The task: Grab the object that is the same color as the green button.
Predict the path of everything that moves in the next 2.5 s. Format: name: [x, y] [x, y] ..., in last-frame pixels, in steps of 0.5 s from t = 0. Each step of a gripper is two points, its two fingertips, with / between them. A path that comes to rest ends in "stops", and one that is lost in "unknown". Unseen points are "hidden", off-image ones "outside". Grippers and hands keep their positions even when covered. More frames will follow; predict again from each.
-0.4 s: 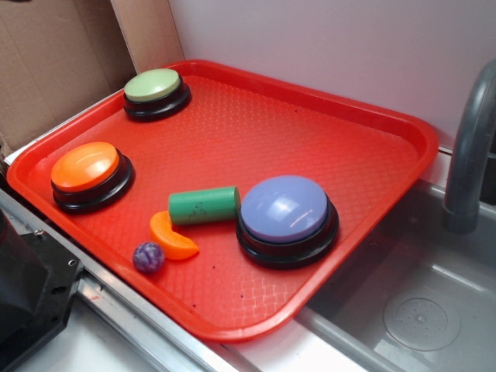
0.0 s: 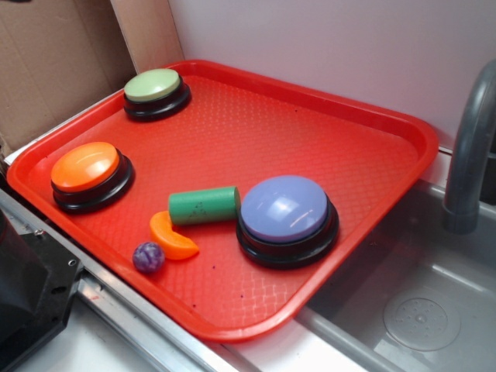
green cylinder: [204, 206] [204, 206] [204, 206] [204, 207] [203, 208] [186, 143]
orange toy fruit slice: [171, 238] [171, 238] [171, 238] [168, 236] [164, 232] [158, 230]
purple marbled ball: [148, 257] [148, 257] [148, 257] [145, 255] [139, 251] [139, 251]
black robot gripper: outside outside [166, 181]/[170, 135] [191, 224]/[191, 178] [200, 251]/[197, 206] [192, 174]/[188, 140]

